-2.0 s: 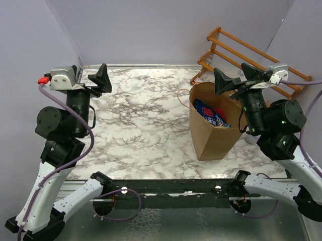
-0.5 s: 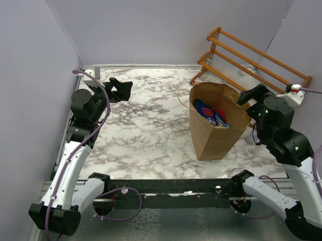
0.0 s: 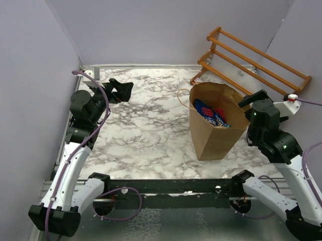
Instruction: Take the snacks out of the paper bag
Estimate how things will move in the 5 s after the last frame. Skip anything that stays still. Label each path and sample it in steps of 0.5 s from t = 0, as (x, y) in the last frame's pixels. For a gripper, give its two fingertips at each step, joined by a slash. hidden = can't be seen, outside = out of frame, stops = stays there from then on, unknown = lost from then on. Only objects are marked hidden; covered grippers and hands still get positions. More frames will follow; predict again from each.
brown paper bag: (217, 119) (217, 119) (217, 119) (215, 119) (208, 118) (199, 117) (195, 113) (190, 115) (187, 125) stops
blue Burts chilli chips bag: (207, 116) (207, 116) (207, 116) (207, 117) (202, 117) (198, 116) (193, 112) (187, 114) (180, 124) stops
blue salt and vinegar chips bag: (218, 121) (218, 121) (218, 121) (218, 121) (215, 121) (210, 119) hidden hidden hidden hidden hidden
robot's left gripper: (116, 82)/(132, 83) (116, 83)/(133, 83) (117, 83)/(133, 83) (118, 83)/(133, 83) (116, 84)/(132, 84) (120, 81)/(135, 82) (124, 82)/(137, 84) (135, 91)/(145, 94) (163, 121)/(169, 125) (176, 133)/(181, 134) (173, 132)/(181, 137)
robot's right gripper: (248, 96)/(262, 111) (248, 90)/(257, 100) (247, 88)/(256, 96) (236, 81)/(247, 86) (239, 76)/(239, 76) (220, 69)/(221, 69) (207, 58)/(208, 58) (181, 81)/(181, 80) (177, 94)/(177, 94) (181, 94)/(181, 93) (182, 96)/(182, 95)

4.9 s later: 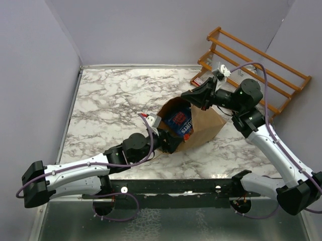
brown paper bag: (189, 125) (191, 126) (190, 126) (189, 126) (188, 124) (189, 124) (191, 125) (192, 125) (199, 124) (202, 126) (202, 126)
blue Burts chilli chips bag: (181, 124) (183, 127) (184, 128) (185, 127) (185, 124) (186, 122) (188, 120) (188, 117) (181, 120) (141, 106) (123, 110)
robot's left gripper: (173, 132)/(183, 138) (175, 134)/(180, 136) (180, 131)/(192, 134) (172, 137)/(186, 137) (173, 134)/(185, 132) (183, 127)/(187, 126) (186, 118)/(187, 118) (184, 117)/(185, 117) (172, 118)/(173, 119) (132, 104)/(134, 104) (118, 117)/(120, 116)
robot's right gripper: (181, 95)/(181, 94) (184, 99)/(184, 98) (184, 99)/(184, 98) (184, 99)/(184, 98) (184, 100)/(184, 99) (184, 101)/(184, 100) (189, 102)/(190, 101) (194, 95)/(194, 95) (211, 88)/(211, 88) stops

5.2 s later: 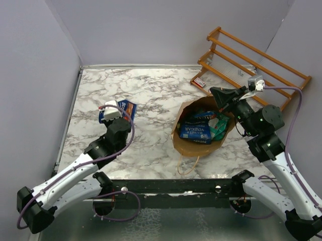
brown paper bag: (202, 127) (202, 128) (202, 128) (198, 137) (196, 141) (197, 139) (203, 131) (201, 135) (203, 135) stops
blue Burts chilli chips bag: (118, 112) (113, 123) (107, 130) stops
blue salt and vinegar chips bag: (196, 129) (196, 130) (196, 130) (193, 136) (192, 140) (194, 138) (203, 132) (201, 135) stops
teal snack packet: (218, 127) (218, 127) (218, 128) (215, 134) (210, 138) (212, 137) (219, 134) hidden hidden hidden hidden
robot's left gripper: (117, 115)/(119, 115) (112, 121)/(114, 121) (107, 126)/(119, 116) (136, 105)/(146, 105) (143, 123)/(152, 122) (163, 143)/(169, 141) (182, 127)/(187, 127) (154, 125)/(164, 129) (175, 140)/(182, 150) (193, 140)/(199, 150) (191, 128)/(200, 141)
robot's right gripper: (212, 87)/(213, 87) (213, 88)/(213, 88) (211, 89)/(212, 89) (194, 105)/(194, 104) (188, 116)/(188, 115) (187, 115)/(187, 114) (193, 111)/(194, 110) (193, 110)/(194, 109) (194, 106)/(194, 105) stops

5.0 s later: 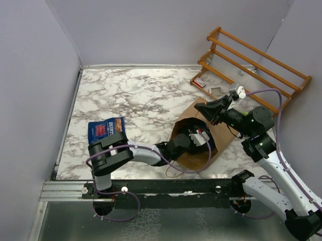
blue salt and vinegar chips bag: (201, 136) (202, 136) (201, 135) (192, 131) (182, 127) (166, 118) (131, 101) (109, 108) hidden (114, 129) (114, 129)
robot's left gripper: (191, 128)/(200, 141) (196, 127)/(203, 140) (198, 134)/(199, 137) (195, 134)/(196, 136) (181, 131)/(183, 133) (159, 119)/(161, 121) (126, 108)/(128, 108) (104, 117)/(107, 116) (101, 127)/(107, 123) (101, 124)/(115, 114) (136, 109)/(147, 108)
robot's right gripper: (196, 104)/(196, 104) (196, 105)/(196, 105) (197, 105)/(197, 104) (198, 103)/(198, 103) (203, 99)/(203, 99) stops

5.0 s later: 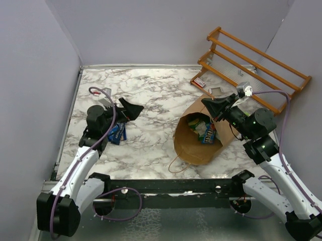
blue M&M's packet: (209, 133) (209, 133) (209, 133) hidden hidden hidden (202, 135) (191, 138) (155, 113) (134, 112) hidden
robot's left gripper: (132, 109)/(144, 107) (184, 136)/(192, 146) (202, 142)/(207, 147) (204, 139)/(209, 144) (206, 128)/(216, 137) (207, 128)/(211, 131) (202, 132)/(202, 133) (191, 140)/(192, 141) (156, 115)/(157, 115) (121, 117)/(122, 117) (108, 120)/(109, 120)

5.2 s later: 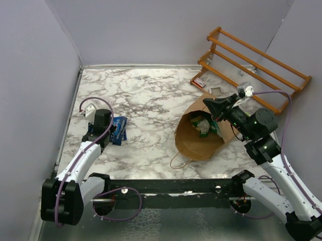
green and white snack packet: (202, 126) (202, 126) (202, 126) (202, 126) (202, 126) (202, 126) (202, 126) (203, 125) (202, 125) (202, 129) (202, 135)
robot's left gripper: (108, 126)/(109, 125) (102, 134)/(114, 122) (119, 114)/(131, 107) (159, 119)/(168, 122) (189, 137)/(200, 144) (199, 136)/(205, 140) (203, 133)/(211, 136) (195, 129)/(206, 134) (201, 130)/(202, 131) (201, 131)/(202, 131) (190, 147)/(190, 147)

